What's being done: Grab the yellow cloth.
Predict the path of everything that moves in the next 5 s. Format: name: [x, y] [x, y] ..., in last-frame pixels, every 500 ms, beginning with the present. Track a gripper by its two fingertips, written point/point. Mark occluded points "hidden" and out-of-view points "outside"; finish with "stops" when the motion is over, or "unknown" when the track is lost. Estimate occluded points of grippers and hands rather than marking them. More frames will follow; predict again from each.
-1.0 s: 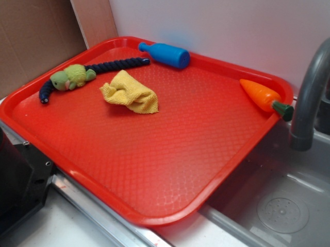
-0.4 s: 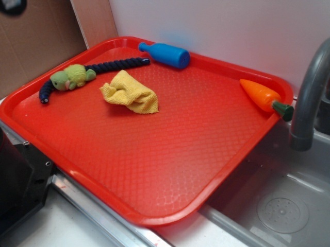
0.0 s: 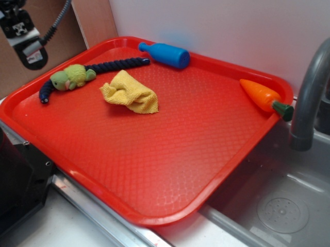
yellow cloth: [130, 94] [130, 94] [130, 94] [130, 94] [130, 94] [130, 94] [130, 94] [130, 94] [130, 94] [115, 75] [101, 56]
black robot gripper: [37, 68]/[35, 50] [62, 63]/[62, 45] [88, 57]/[88, 40] [102, 56]/[105, 38] [109, 57]/[115, 37] [116, 58]/[125, 36] [120, 59]/[131, 36] [110, 84]/[125, 58] [116, 106]/[135, 76] [112, 88]/[123, 67] [107, 70]/[112, 57]

